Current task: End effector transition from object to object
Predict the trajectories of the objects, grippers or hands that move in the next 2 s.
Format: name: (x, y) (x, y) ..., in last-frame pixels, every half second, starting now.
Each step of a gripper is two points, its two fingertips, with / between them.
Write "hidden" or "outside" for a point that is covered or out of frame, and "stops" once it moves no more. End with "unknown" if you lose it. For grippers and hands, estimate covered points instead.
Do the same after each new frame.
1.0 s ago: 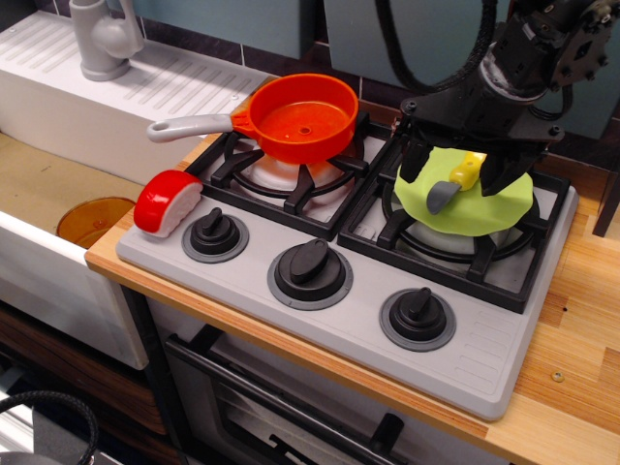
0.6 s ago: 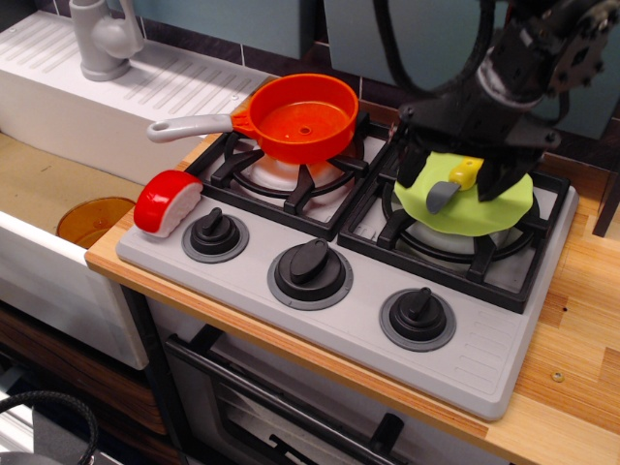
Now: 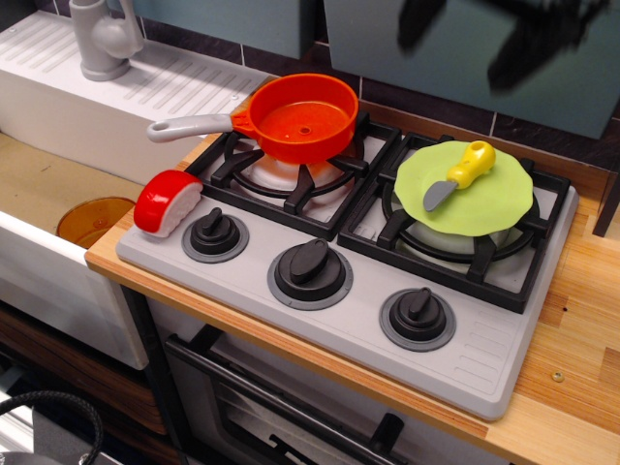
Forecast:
black robot gripper: (406, 51)/(496, 91) outside (181, 28)/(258, 60) (145, 101)/(219, 128) (109, 174)/(180, 197)

